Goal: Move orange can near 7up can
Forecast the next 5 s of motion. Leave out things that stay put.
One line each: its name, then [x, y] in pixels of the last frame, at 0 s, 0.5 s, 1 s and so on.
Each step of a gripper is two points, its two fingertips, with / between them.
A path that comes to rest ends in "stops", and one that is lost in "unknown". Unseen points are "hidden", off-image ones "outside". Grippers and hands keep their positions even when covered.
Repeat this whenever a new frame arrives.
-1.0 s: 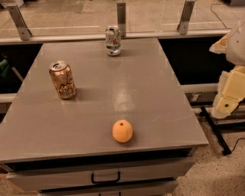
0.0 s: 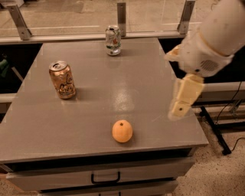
orange La Croix can: [63, 80] [63, 80] [63, 80] [63, 80] [63, 80] [63, 80] [65, 78] [68, 76] [80, 66] [80, 67] [88, 58]
robot gripper: [173, 117]/[165, 57] [132, 116]/[125, 57] [112, 116]/[105, 56] [92, 108]/[89, 51] [76, 102]/[76, 48] [61, 97]/[66, 47] [57, 90]/[64, 50] [58, 81]/[67, 55] [69, 69]/[78, 48] [69, 69]/[78, 48] [78, 60]/[87, 40]

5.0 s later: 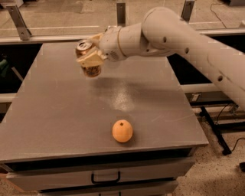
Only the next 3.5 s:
orange La Croix can: [88, 58] [105, 43] [115, 38] [120, 39] [126, 40] [126, 40] [128, 42] [129, 44]
robot gripper: [78, 60]/[87, 40] [96, 44]/[104, 25] [105, 39]/[113, 22] [111, 39]/[119, 24] [117, 39]/[125, 26] [117, 40]/[125, 26] [116, 47]/[134, 24] [116, 53]/[142, 21]

